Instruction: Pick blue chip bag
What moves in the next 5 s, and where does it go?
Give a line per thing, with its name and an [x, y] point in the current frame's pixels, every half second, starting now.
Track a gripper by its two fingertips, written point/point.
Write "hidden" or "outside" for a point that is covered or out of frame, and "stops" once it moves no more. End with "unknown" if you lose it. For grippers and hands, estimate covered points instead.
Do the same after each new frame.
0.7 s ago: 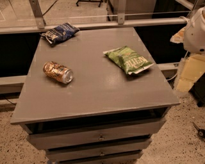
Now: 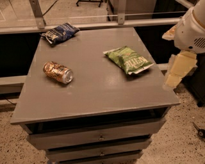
robot gripper: [167, 88]/[167, 79] [139, 71]/[139, 64] [123, 62]/[124, 54] [113, 56]/[115, 49] [97, 47]/[99, 41] [80, 42]/[82, 36] [71, 39]/[74, 34] [66, 38]/[69, 32] [61, 37]/[65, 31] [60, 35]/[63, 31] [64, 31]/[66, 29]

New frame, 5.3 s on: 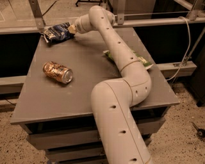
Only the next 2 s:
blue chip bag: [59, 33] [60, 33] [63, 30] [70, 27] [78, 24]
robot gripper: [68, 29]/[69, 29] [69, 29]/[70, 28] [69, 19]/[70, 18] [72, 12]/[74, 12] [80, 9]/[82, 8]

